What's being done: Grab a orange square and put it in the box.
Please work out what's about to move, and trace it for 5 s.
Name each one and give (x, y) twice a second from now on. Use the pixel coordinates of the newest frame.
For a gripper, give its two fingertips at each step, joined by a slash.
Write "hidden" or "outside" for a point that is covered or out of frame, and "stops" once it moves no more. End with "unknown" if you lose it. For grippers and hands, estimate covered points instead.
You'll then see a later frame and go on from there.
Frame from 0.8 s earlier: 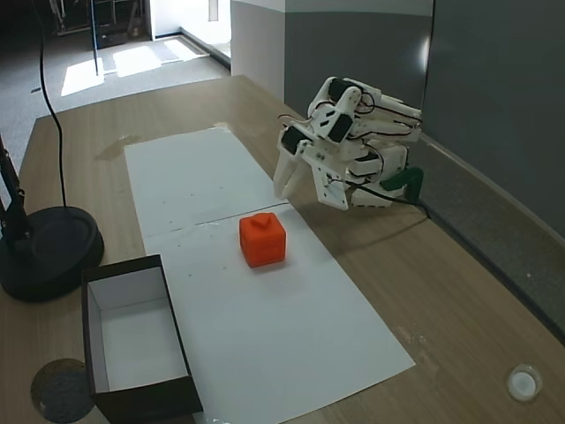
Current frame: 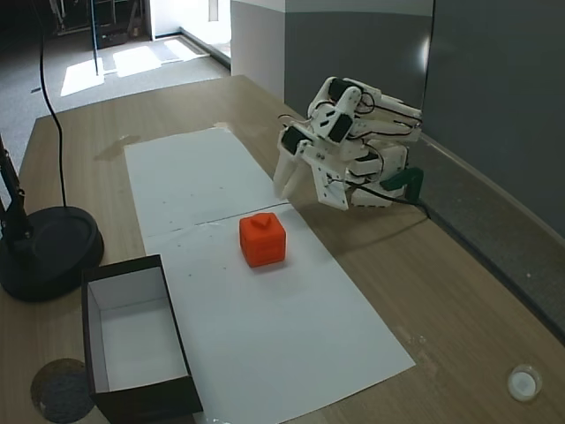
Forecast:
orange cube: (262, 239) (262, 239) (262, 239) (262, 239) (262, 239) (263, 239) (247, 225) (203, 203) (151, 241) (108, 259) (121, 268)
white robot gripper: (277, 195)/(282, 198) (221, 139)/(248, 173) (242, 126)/(275, 157) (236, 196)/(279, 191) (253, 244)/(294, 216) (244, 250)/(281, 228) (225, 238)/(259, 218) (181, 213)/(217, 195) (127, 252)/(167, 236) (83, 262)/(126, 252) (96, 274)/(139, 260)

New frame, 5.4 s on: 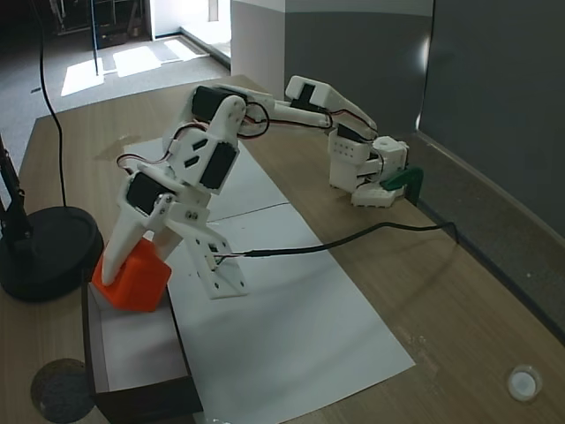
orange cube: (132, 275) (122, 315) (147, 304) stops
white robot gripper: (107, 283)/(150, 267) (103, 275)/(146, 277) (154, 154)/(160, 158) outside (306, 32)/(307, 38) (302, 57)/(303, 62) (267, 88)/(268, 95) (252, 155)/(255, 160) (266, 193)/(271, 196) (280, 199)/(285, 201) (276, 195)/(282, 198)

